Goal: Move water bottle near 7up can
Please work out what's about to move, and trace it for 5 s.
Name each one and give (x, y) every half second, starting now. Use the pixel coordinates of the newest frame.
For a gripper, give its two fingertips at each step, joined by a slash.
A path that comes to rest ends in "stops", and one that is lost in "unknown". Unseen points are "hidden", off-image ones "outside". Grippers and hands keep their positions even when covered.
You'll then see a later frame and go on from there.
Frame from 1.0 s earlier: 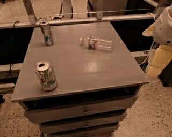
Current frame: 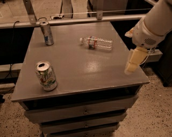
clear plastic water bottle: (97, 43) (97, 43) (97, 43) (97, 43) (97, 43) (96, 44) (95, 43) (90, 45) (79, 50) (72, 53) (66, 57)
robot gripper: (128, 73)/(126, 35) (114, 64)/(115, 31) (107, 58)/(111, 29) (103, 53)/(109, 30) (100, 50)/(107, 33) (99, 49)/(103, 39) (100, 48)/(102, 41) (97, 51)/(99, 41) (87, 56)/(88, 46) (80, 60)/(82, 49) (74, 64)/(77, 52)

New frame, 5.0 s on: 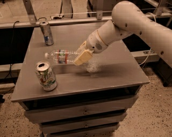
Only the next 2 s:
clear plastic water bottle: (66, 57) (64, 62) (62, 66) stops
robot gripper: (74, 64)/(77, 52) (72, 67)/(73, 56) (70, 71)/(70, 58) (76, 72)/(77, 52) (83, 73)/(84, 47)

